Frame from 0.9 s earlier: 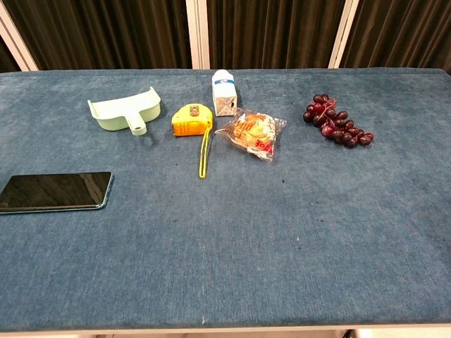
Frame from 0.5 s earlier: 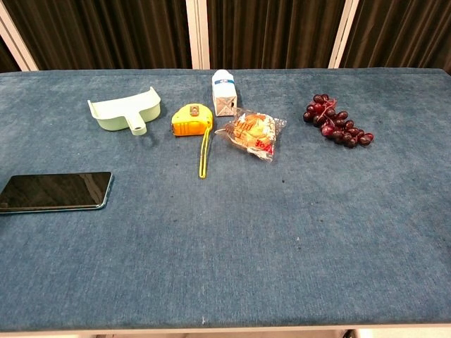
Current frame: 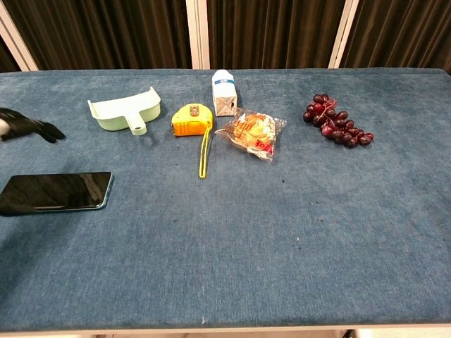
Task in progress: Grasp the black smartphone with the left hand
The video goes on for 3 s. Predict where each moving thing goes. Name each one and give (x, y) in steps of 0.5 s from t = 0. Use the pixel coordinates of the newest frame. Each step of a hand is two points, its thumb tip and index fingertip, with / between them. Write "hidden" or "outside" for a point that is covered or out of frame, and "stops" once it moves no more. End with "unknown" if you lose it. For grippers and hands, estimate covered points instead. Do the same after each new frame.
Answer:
smartphone with teal back: (55, 192) (55, 192) (55, 192) (54, 188) (54, 168) (57, 168) (62, 177)
left robot hand: (32, 210)/(65, 137) (56, 220)/(75, 163) (57, 214)/(68, 174) (51, 207)/(67, 175) (51, 175)/(63, 149) (56, 166)/(70, 145) (22, 130)/(45, 97)

